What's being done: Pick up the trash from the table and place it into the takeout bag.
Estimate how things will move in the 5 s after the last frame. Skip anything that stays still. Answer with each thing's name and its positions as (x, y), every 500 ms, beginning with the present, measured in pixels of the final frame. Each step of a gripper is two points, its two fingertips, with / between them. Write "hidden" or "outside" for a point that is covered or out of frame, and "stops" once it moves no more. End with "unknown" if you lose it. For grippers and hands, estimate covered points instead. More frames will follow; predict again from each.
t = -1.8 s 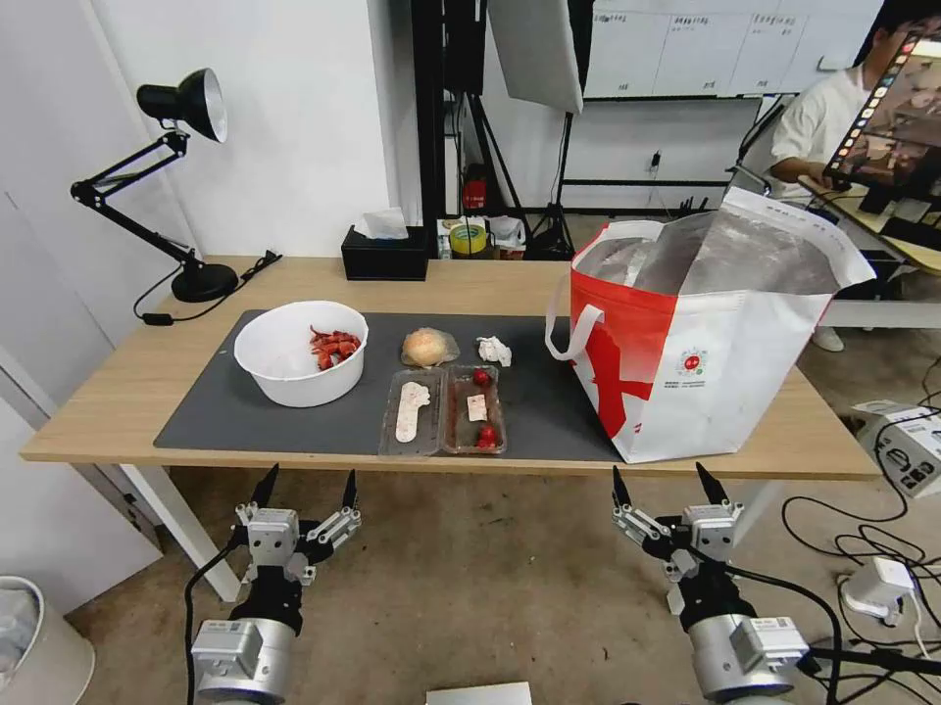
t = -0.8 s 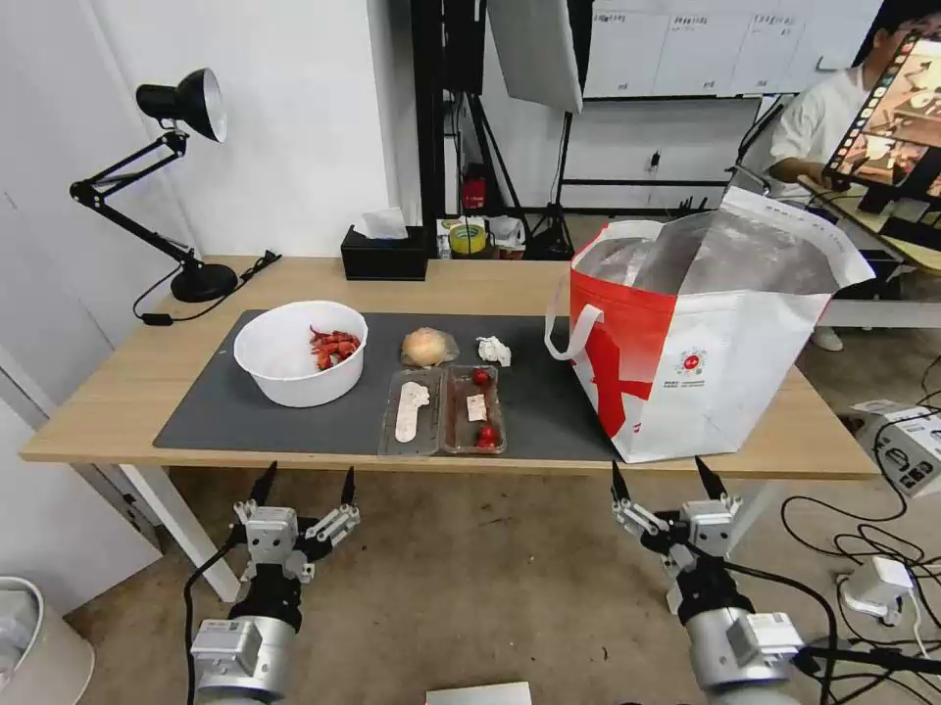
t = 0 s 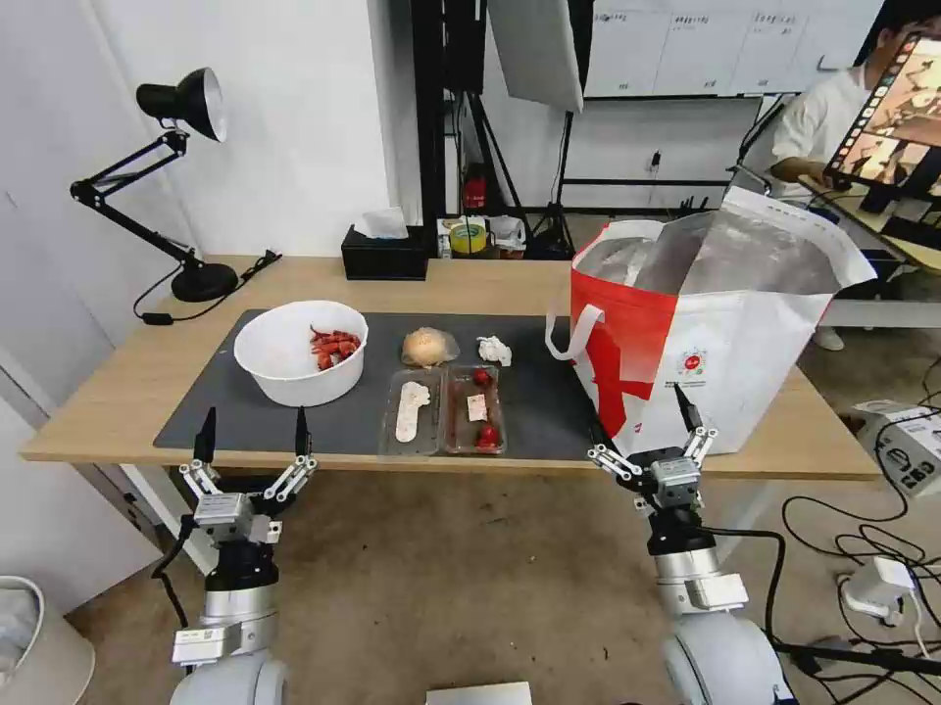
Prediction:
robot's left gripper: (211, 414)/(303, 411) (214, 415)/(305, 414) (218, 415)/(309, 413) (236, 412)/(318, 403) (297, 417)/(356, 396) (353, 439)/(391, 404) (395, 461)/(424, 417) (408, 469)/(436, 421) stops
robot's right gripper: (674, 390)/(592, 405) (674, 391)/(592, 406) (672, 391)/(591, 406) (672, 394)/(591, 408) (674, 396)/(593, 411) (676, 402)/(595, 416) (683, 406)/(602, 419) stops

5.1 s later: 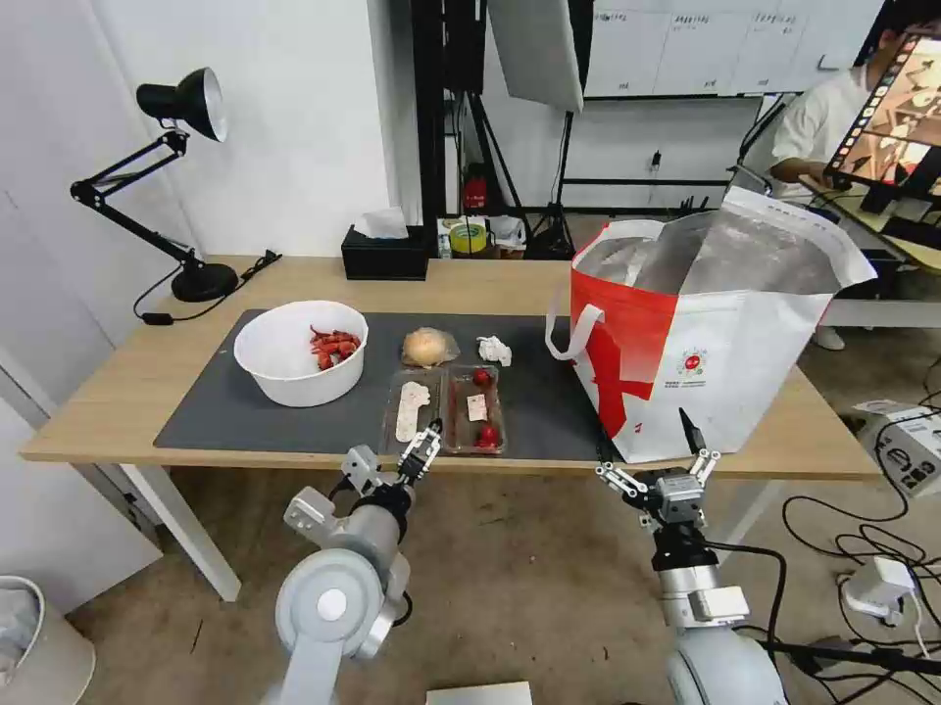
clear plastic clamshell food box: (444, 411) (443, 410) (444, 407) (453, 403) (468, 405) stops
robot's left gripper: (411, 466)/(440, 420) (405, 460)/(433, 414) (408, 447)/(433, 401) (413, 431)/(436, 385) (437, 433)/(461, 388) (436, 432)/(467, 392) (446, 398)/(472, 389) (465, 391)/(465, 391) (477, 403)/(477, 403) (477, 411)/(477, 411) (474, 416)/(474, 416)

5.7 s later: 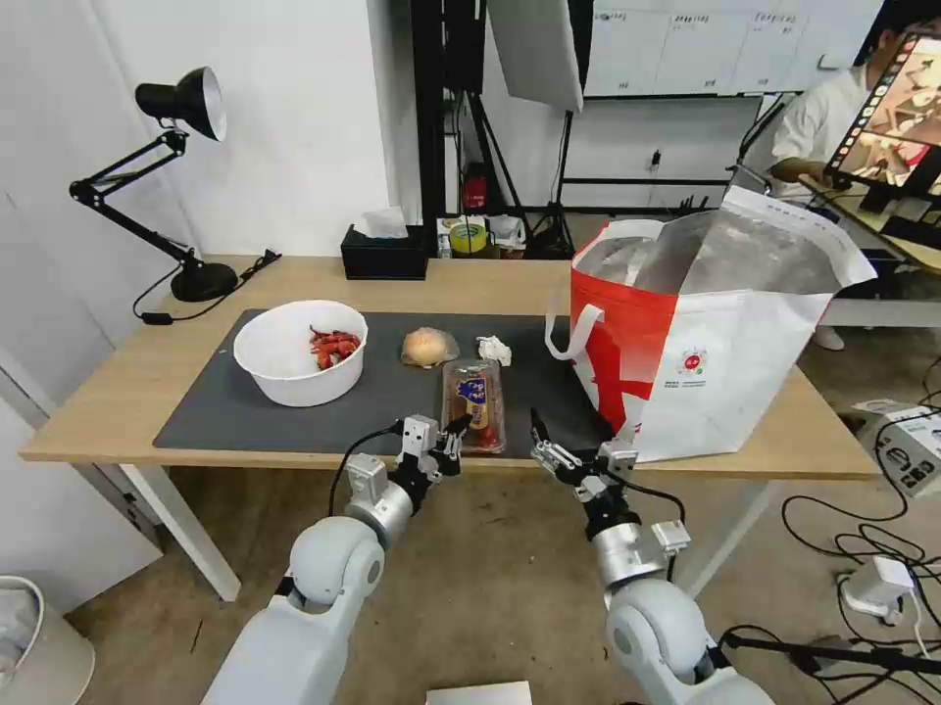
robot's left gripper: (470, 416)/(470, 416) (468, 418)/(468, 419) (472, 419)/(472, 419) (472, 419)/(472, 419) (472, 419)/(472, 419) (473, 419)/(473, 419) (475, 421)/(475, 421) (473, 420)/(473, 420) (472, 417)/(472, 417) (458, 404)/(466, 406) (427, 396)/(467, 403)
robot's right gripper: (592, 411)/(534, 412) (565, 405)/(520, 392) (544, 407)/(502, 392) (534, 402)/(493, 385) (518, 404)/(476, 388) (507, 404)/(465, 388) (504, 404)/(466, 390) (490, 402)/(478, 397) (485, 399)/(485, 399) stops

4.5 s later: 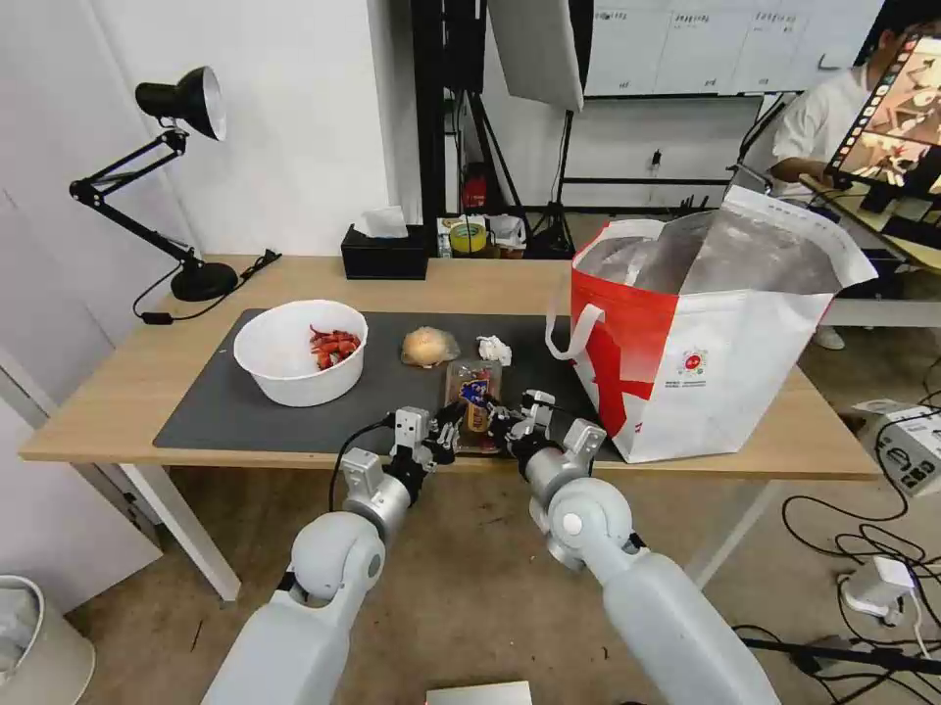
clear plastic clamshell food box: (473, 408) (470, 409) (466, 409) (462, 408) (458, 398) (454, 374) (458, 332) (478, 285) (534, 235) (611, 199) (660, 187)
robot's left gripper: (458, 404)/(466, 406) (427, 396)/(467, 403) (370, 391)/(426, 395) (331, 404)/(390, 406) (306, 411)/(369, 411) stops
robot's right gripper: (486, 399)/(485, 399) (483, 399)/(483, 399) (480, 399)/(480, 399) (475, 400)/(475, 400) (468, 386)/(468, 386) (465, 355)/(464, 355) (464, 320)/(464, 320) (496, 267)/(495, 267) (551, 217)/(551, 217) (641, 177)/(641, 177) (684, 167)/(684, 167)

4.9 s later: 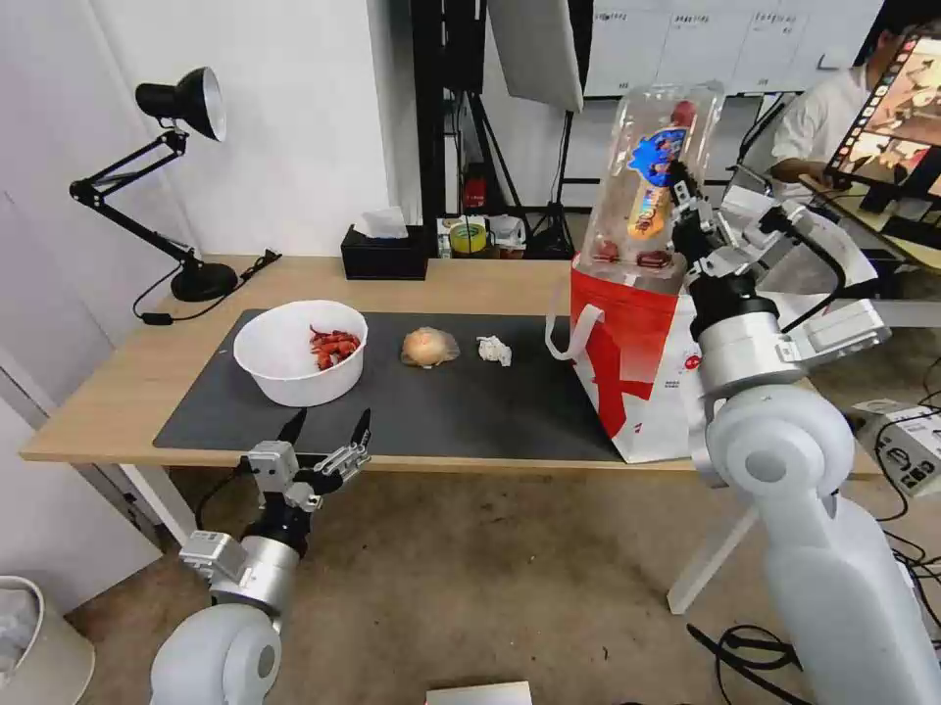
clear plastic clamshell food box: (653, 188) (691, 182) (704, 213) (709, 233) hidden hidden hidden hidden hidden hidden hidden
robot's left gripper: (303, 413)/(369, 412) (304, 415)/(369, 414) (304, 415)/(369, 415) (302, 416)/(368, 415) (301, 417)/(367, 416) (300, 415)/(366, 414) (299, 413)/(365, 412) (298, 412)/(364, 410) (283, 409)/(351, 406) (270, 406)/(338, 401) (262, 408)/(331, 403)
robot's right gripper: (677, 168)/(676, 168) (715, 169)/(714, 169) (733, 200)/(733, 200) (734, 228)/(733, 228) (736, 237)/(723, 221) (749, 249)/(711, 203) (727, 219)/(678, 174) (706, 209)/(639, 194) (688, 258)/(615, 262) (691, 321)/(616, 328) (689, 367)/(614, 373)

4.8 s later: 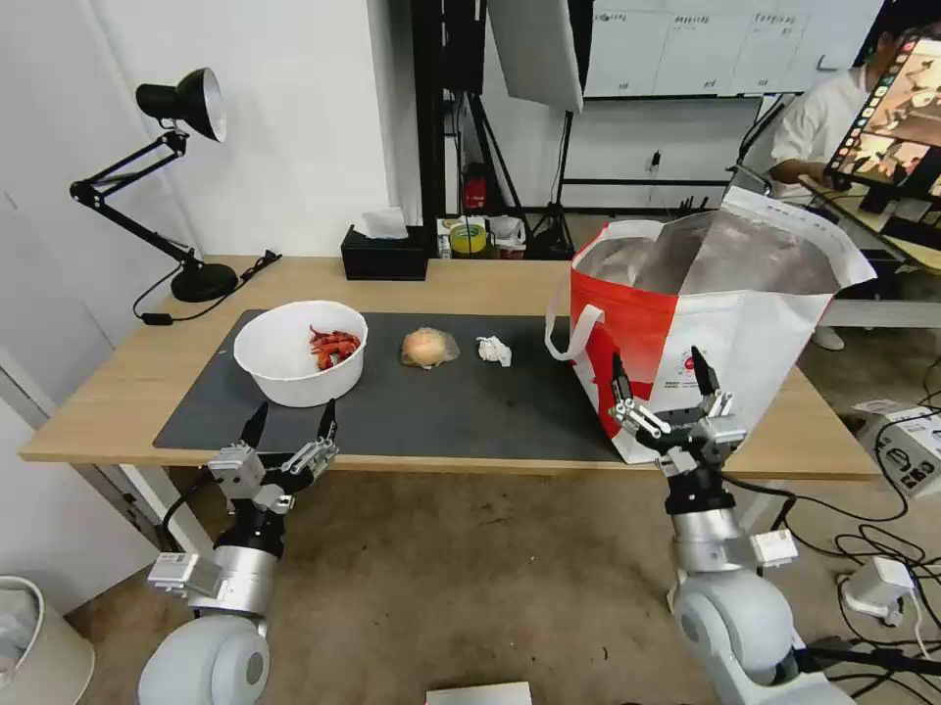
robot's left gripper: (265, 408)/(333, 403) (256, 410)/(327, 405) (247, 414)/(319, 410) (247, 415)/(319, 411) (250, 415)/(322, 411) (252, 417)/(324, 413) (248, 417)/(320, 413) stops
robot's right gripper: (691, 352)/(616, 359) (688, 392)/(613, 397) (682, 407)/(610, 412) (660, 405)/(589, 412) (631, 388)/(562, 400) (594, 378)/(528, 393) (568, 373)/(508, 386) (556, 371)/(499, 380) (543, 362)/(489, 368) (531, 356)/(479, 359) (520, 341)/(469, 345)

